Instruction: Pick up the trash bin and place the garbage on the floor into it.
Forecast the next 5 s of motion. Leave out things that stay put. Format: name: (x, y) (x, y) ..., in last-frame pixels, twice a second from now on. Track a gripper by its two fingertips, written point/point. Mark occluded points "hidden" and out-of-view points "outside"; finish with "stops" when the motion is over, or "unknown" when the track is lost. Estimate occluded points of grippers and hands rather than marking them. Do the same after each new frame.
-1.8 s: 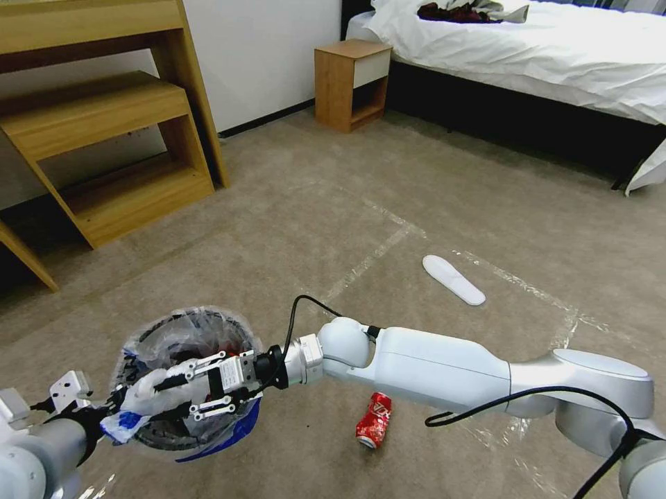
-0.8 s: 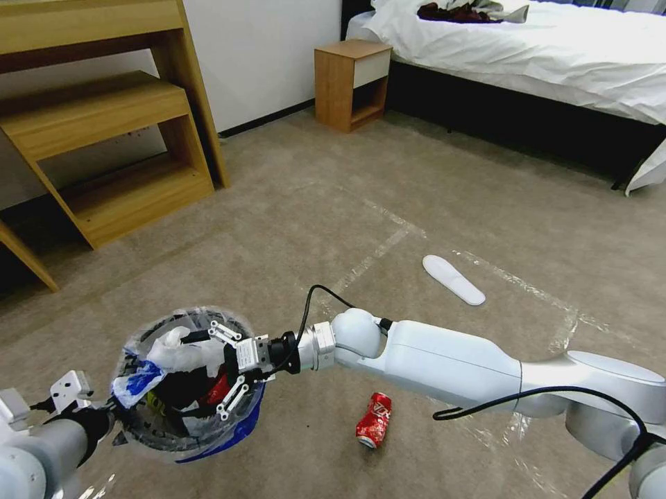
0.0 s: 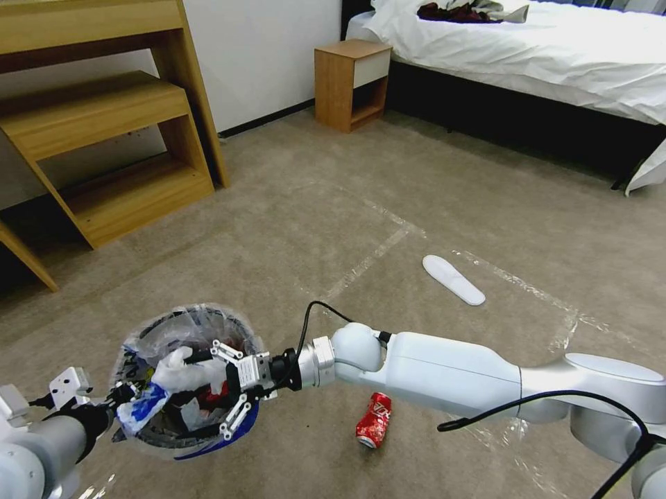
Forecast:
white and blue plastic wrapper: (171, 386) (188, 387) (190, 375) (168, 379) (154, 375) (177, 388) (198, 399) (198, 398) (197, 395) (198, 395) (200, 400)
robot's right gripper: (178, 364)/(183, 435) (192, 369)/(199, 435) (195, 355)/(198, 417) (168, 359)/(165, 425) (159, 352)/(140, 417) (193, 330)/(160, 382) (172, 341)/(159, 410) (183, 240)/(159, 304) (325, 112)/(283, 137) (414, 190)/(375, 190) (426, 272)/(386, 268)

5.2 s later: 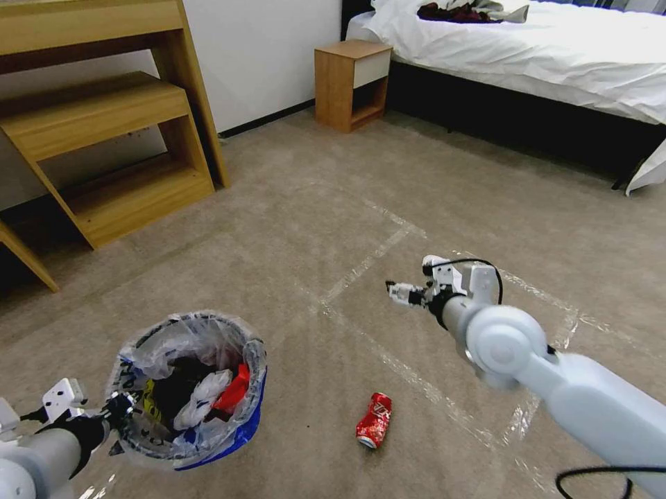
robot's right gripper: (428, 284)/(387, 282) (428, 320)/(387, 323) (422, 343)/(382, 354) (413, 363)/(376, 380) (413, 358)/(377, 377) (407, 348)/(376, 373) (413, 376)/(380, 401) (425, 404)/(388, 423) (414, 412)/(374, 425) (408, 417)/(368, 426) (412, 422)/(372, 429)

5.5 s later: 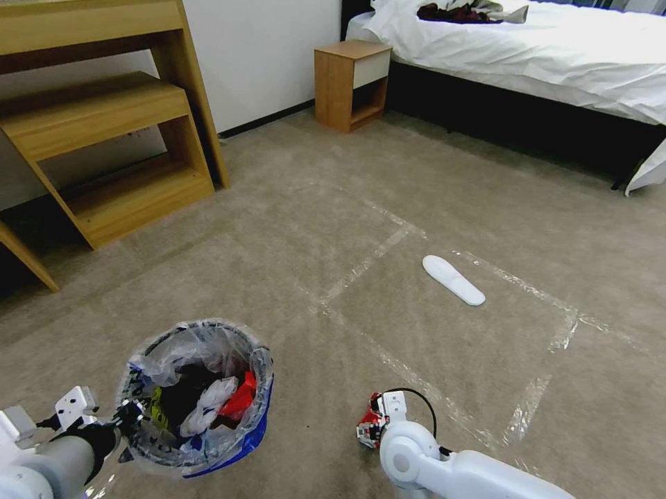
robot's right gripper: (402, 420)/(363, 424) (387, 417)/(348, 417) (386, 402)/(348, 402) (397, 405)/(359, 404) (401, 413)/(363, 411) (394, 420)/(356, 417) (401, 420)/(363, 417) (405, 424)/(367, 420) (394, 426)/(357, 421) (393, 418)/(357, 414) (389, 417)/(362, 413)

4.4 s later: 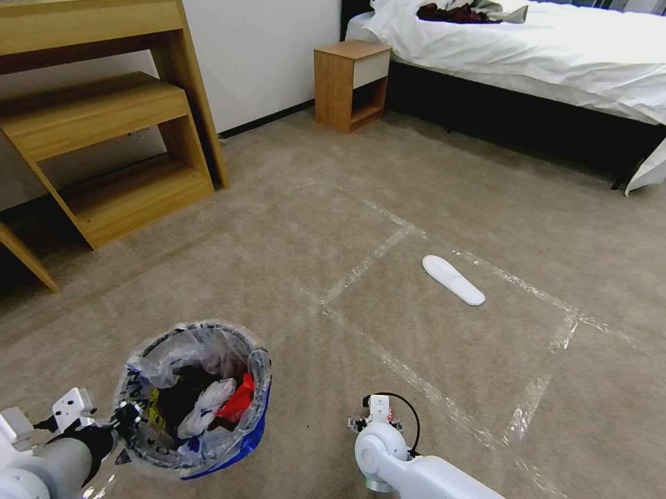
crushed red soda can: (374, 420) (375, 419) (380, 413) (376, 387) (375, 308) (358, 218) (291, 187) (166, 275) (118, 330) (152, 348) (168, 350)
robot's right gripper: (392, 419)/(356, 415) (391, 417)/(360, 414) (391, 411)/(375, 408) (379, 403)/(376, 403) (368, 302)/(366, 301) (358, 201)/(355, 202) (269, 181)/(267, 183) (142, 280)/(140, 285) (100, 331)/(97, 336) (134, 348)/(132, 352) (155, 349)/(152, 356)

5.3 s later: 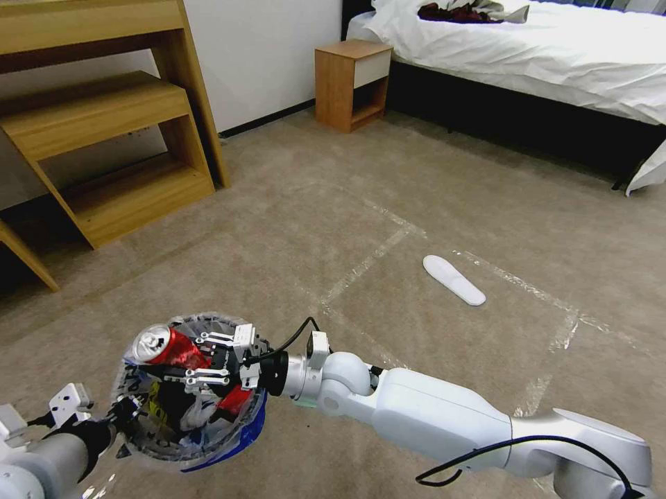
crushed red soda can: (171, 351) (216, 414) (216, 412) (216, 412) (218, 414) (219, 416) (219, 416) (218, 413) stops
robot's right gripper: (160, 341)/(149, 367) (164, 332)/(142, 390) (182, 269)/(154, 321) (383, 161)/(343, 176) (481, 205)/(432, 215) (529, 259)/(472, 266) (546, 285)/(483, 289) (528, 297)/(469, 302) (521, 297)/(463, 302) (515, 299)/(458, 304) (508, 296)/(452, 302)

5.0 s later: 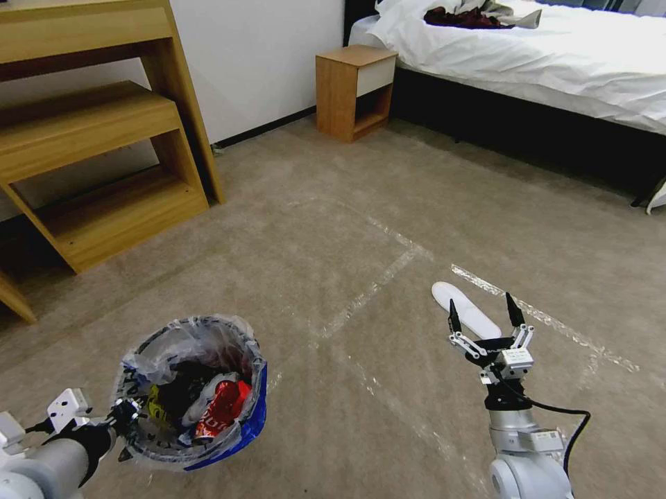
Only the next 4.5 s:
robot's right gripper: (508, 296)/(452, 302) (503, 295)/(448, 302) (500, 297)/(445, 305) (498, 297)/(443, 305) (500, 290)/(444, 299) (540, 246)/(494, 269) (526, 330)/(509, 363) (521, 360)/(508, 393) (525, 360)/(507, 389) (511, 362)/(493, 390)

